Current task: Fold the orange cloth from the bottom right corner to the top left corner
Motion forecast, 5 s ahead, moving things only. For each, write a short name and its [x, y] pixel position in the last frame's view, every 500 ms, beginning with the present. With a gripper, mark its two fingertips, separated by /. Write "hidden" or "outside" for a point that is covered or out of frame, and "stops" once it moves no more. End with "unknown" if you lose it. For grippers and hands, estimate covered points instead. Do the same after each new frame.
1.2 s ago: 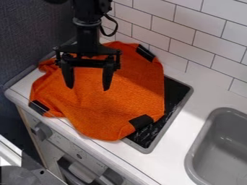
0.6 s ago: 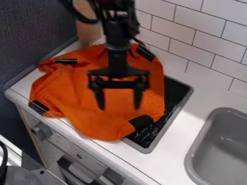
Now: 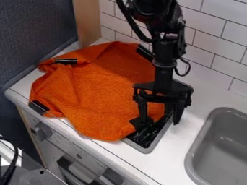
orange cloth: [100, 88] [100, 88] [100, 88] [100, 88] [102, 89] [93, 78] [84, 68] [79, 67] [79, 70] stops
black robot gripper: [143, 122]/[176, 124] [144, 122]/[171, 124] [147, 124]/[163, 125] [151, 122]/[157, 122] [150, 107]/[156, 108] [114, 63]/[119, 63] [77, 48]/[82, 48] [61, 56]/[67, 56] [48, 50]/[70, 49] [53, 51]/[85, 51] [85, 65]/[119, 68]

